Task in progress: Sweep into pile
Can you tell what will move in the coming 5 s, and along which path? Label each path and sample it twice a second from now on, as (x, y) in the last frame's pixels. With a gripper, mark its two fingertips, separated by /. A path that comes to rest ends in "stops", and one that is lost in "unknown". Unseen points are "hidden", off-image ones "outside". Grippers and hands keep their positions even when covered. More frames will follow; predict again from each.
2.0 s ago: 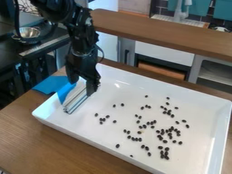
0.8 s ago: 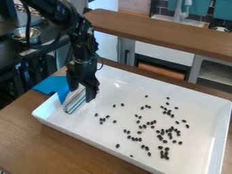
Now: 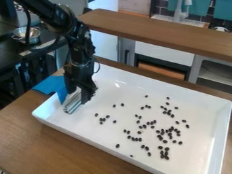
silver aluminum bar: (82, 97) (88, 104) (94, 110) (100, 117) (113, 126) (131, 136) (162, 149) (173, 147) (139, 107) (113, 88) (109, 91)
dark coffee beans: (152, 129) (152, 129) (152, 129) (152, 129) (154, 130) (156, 132) (160, 137) (162, 138) stops
black robot gripper: (70, 93)/(83, 104) (77, 100)/(88, 109) (84, 107)/(94, 114) (90, 114)/(99, 120) (104, 123)/(113, 129) (122, 133)/(132, 140) (152, 146)/(164, 153) (164, 145)/(177, 152) (128, 106)/(139, 111) (103, 86)/(111, 91) (100, 89)/(107, 94)

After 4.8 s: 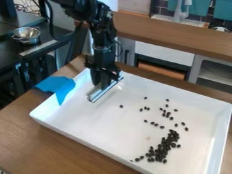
silver aluminum bar: (105, 88) (114, 97) (118, 101) (128, 107) (142, 114) (156, 122) (169, 127) (166, 124) (152, 113) (143, 106) (152, 111)
dark coffee beans: (162, 138) (162, 138) (162, 138) (162, 138) (163, 139) (165, 140) (167, 141) stops
black robot gripper: (96, 85)/(104, 90) (105, 95)/(113, 99) (110, 98)/(118, 103) (120, 103)/(128, 108) (135, 111)/(143, 117) (149, 119)/(158, 125) (161, 124)/(172, 130) (158, 120)/(168, 126) (144, 110)/(154, 116) (136, 103)/(146, 108) (145, 108)/(155, 113)

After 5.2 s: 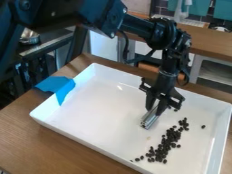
silver aluminum bar: (155, 113) (158, 117) (166, 125) (174, 131) (154, 108) (129, 103) (124, 124) (126, 133) (129, 142) (140, 148) (155, 153)
dark coffee beans: (167, 141) (168, 142) (169, 143) (173, 144) (176, 145) (176, 145) (176, 145) (176, 145) (176, 145) (176, 145) (178, 146)
black robot gripper: (149, 110)/(158, 115) (152, 114)/(161, 119) (160, 121)/(170, 127) (167, 127)/(178, 133) (147, 105)/(157, 110) (122, 99)/(132, 104) (118, 119)/(127, 125) (120, 128)/(130, 135) (123, 137)/(134, 145) (135, 143)/(146, 151) (149, 147)/(161, 154)

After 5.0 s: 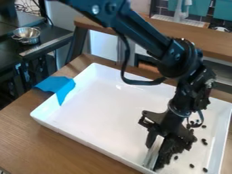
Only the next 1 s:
silver aluminum bar: (155, 153) (176, 152) (184, 144)
dark coffee beans: (178, 146) (189, 147) (196, 151)
black robot gripper: (149, 147)/(161, 154) (168, 146)/(182, 153) (177, 140)/(191, 145)

